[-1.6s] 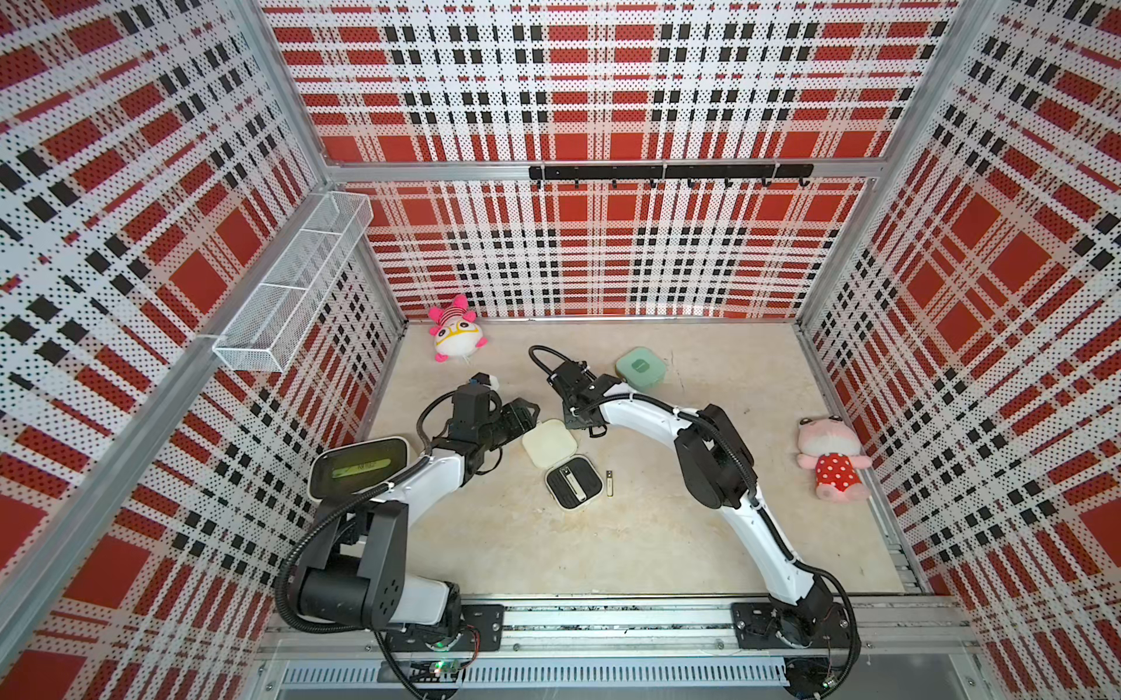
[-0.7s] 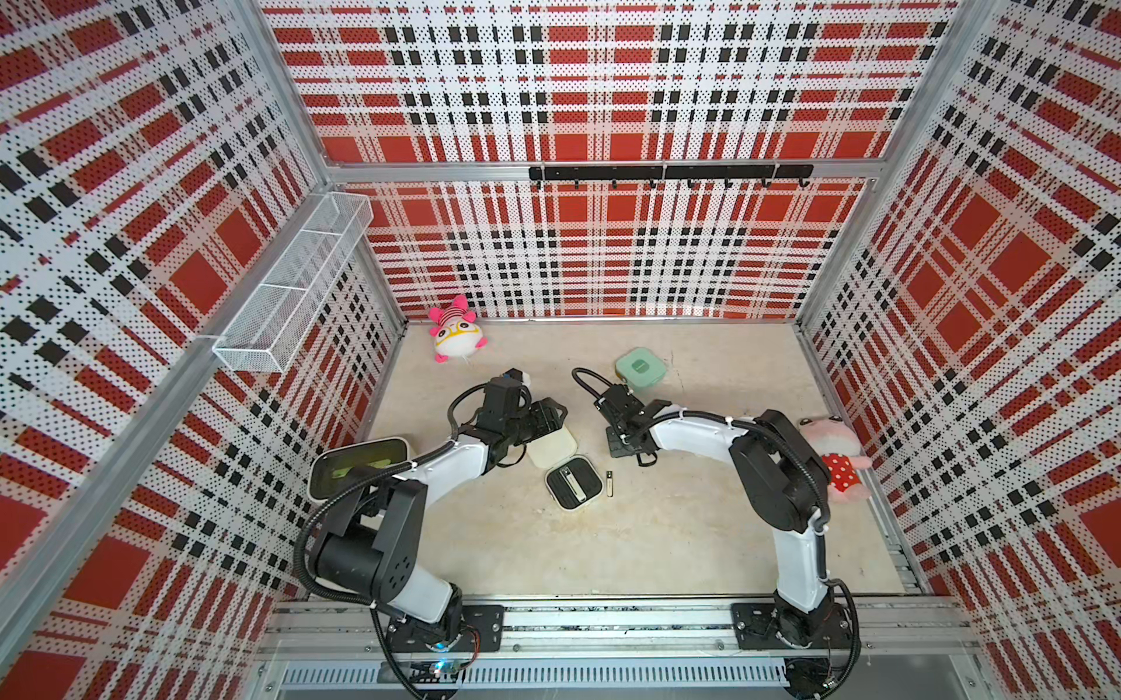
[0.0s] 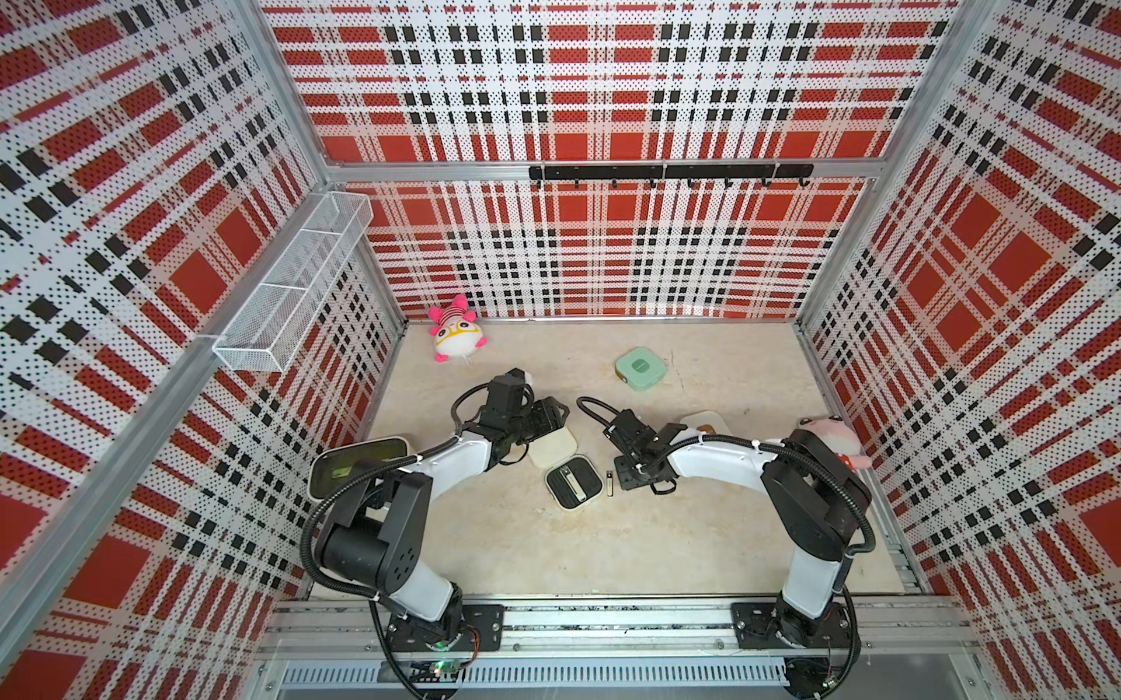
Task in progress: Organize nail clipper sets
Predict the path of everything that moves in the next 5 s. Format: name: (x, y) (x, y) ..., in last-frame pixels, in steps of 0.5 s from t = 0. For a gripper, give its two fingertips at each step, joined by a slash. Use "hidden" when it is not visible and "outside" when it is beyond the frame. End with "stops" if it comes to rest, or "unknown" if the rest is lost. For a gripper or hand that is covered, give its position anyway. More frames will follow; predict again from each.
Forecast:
small silver nail clipper: hidden hidden (634, 481) (601, 477) (582, 475) stops
robot's right gripper: (625, 477)/(639, 473) (622, 468)/(634, 465) (625, 469)/(631, 468) (611, 463)/(616, 462) (577, 462)/(581, 459) (571, 463)/(575, 461) (573, 469)/(576, 467) stops

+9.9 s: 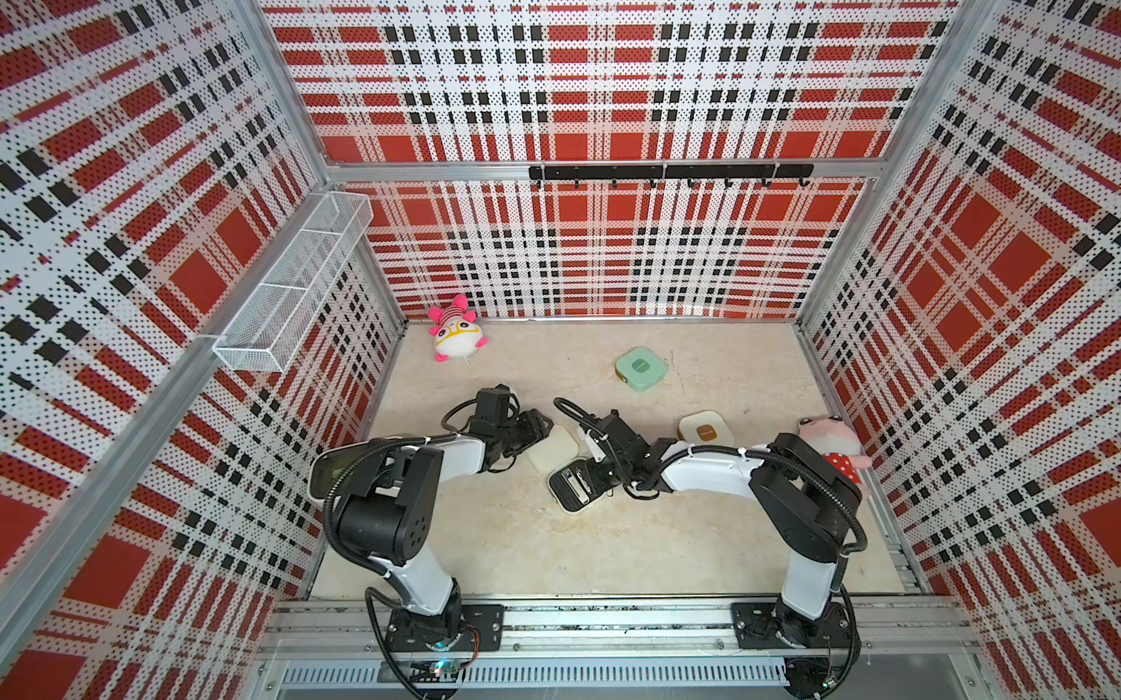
robot's right gripper: (582, 477)/(586, 476) (580, 480)/(583, 478) (579, 480)/(581, 479) (581, 478)/(582, 478) (580, 480)/(580, 480) (579, 477)/(579, 477) (578, 475)/(580, 475) (575, 469)/(582, 467) stops

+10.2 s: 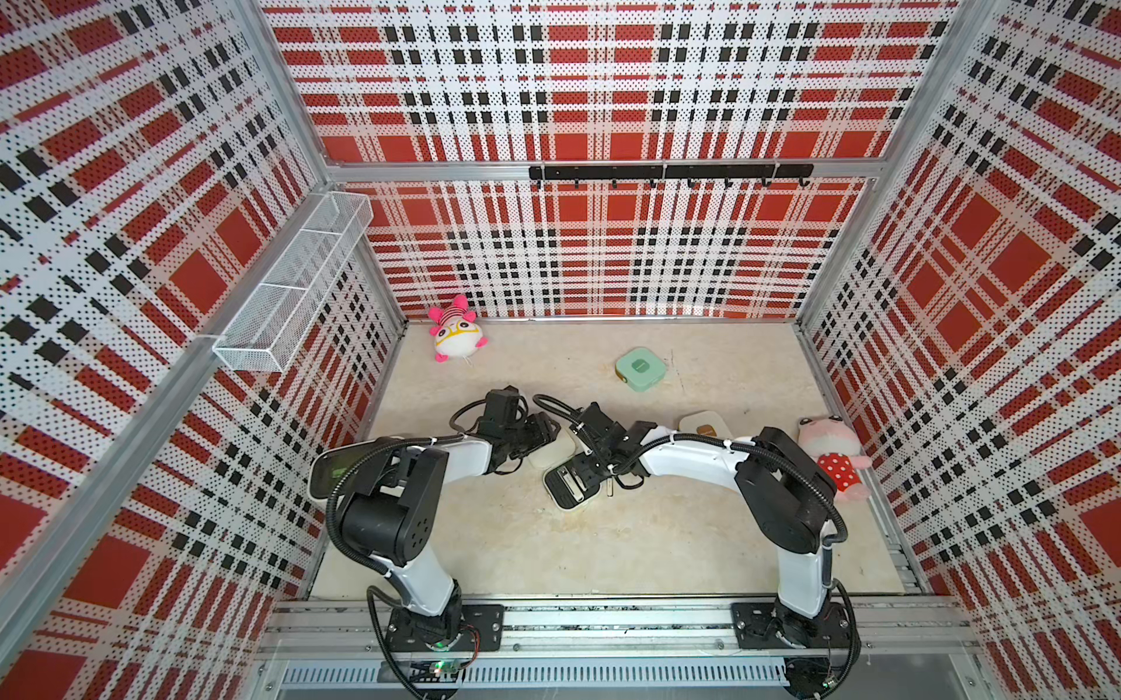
slim metal manicure tool: (609, 483) (609, 483) (609, 483) (609, 483) (609, 483) (603, 480) (593, 475) stops
robot's right gripper: (577, 473)/(594, 465) (579, 475)/(595, 467) (592, 461)/(610, 456) (599, 469)/(614, 466) (602, 476)/(613, 474) (605, 476)/(610, 474) (601, 465)/(605, 464) (575, 454)/(579, 452) (576, 461)/(579, 459) stops

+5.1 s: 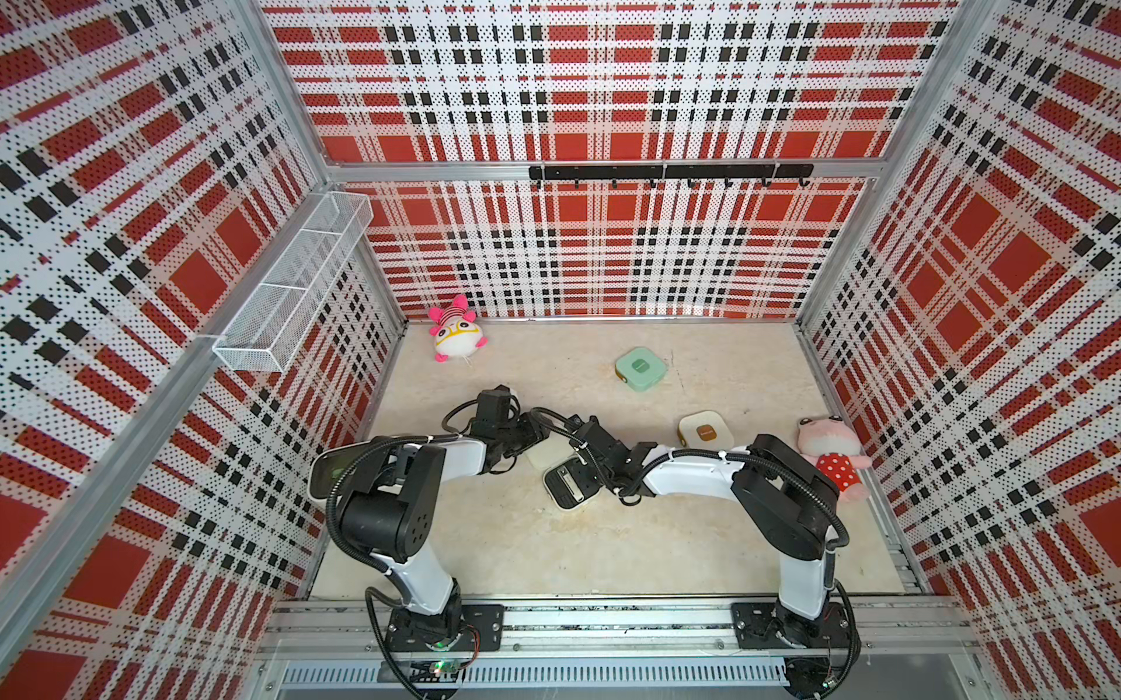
robot's left gripper: (533, 436)/(552, 424) (533, 436)/(552, 424) (533, 436)/(552, 424) (532, 437)/(551, 425) (522, 421)/(542, 409) (506, 429)/(525, 414) (508, 439)/(526, 421) (517, 439)/(532, 422) (528, 439)/(536, 422) (532, 428)/(538, 411) (544, 426)/(549, 411)
robot's right gripper: (578, 469)/(585, 465) (580, 467)/(591, 460) (583, 465)/(596, 457) (583, 468)/(596, 461) (572, 470)/(593, 458) (569, 475)/(590, 463) (570, 476)/(590, 464) (581, 482)/(601, 473) (594, 510)/(609, 507) (588, 497)/(603, 495) (587, 475)/(601, 476)

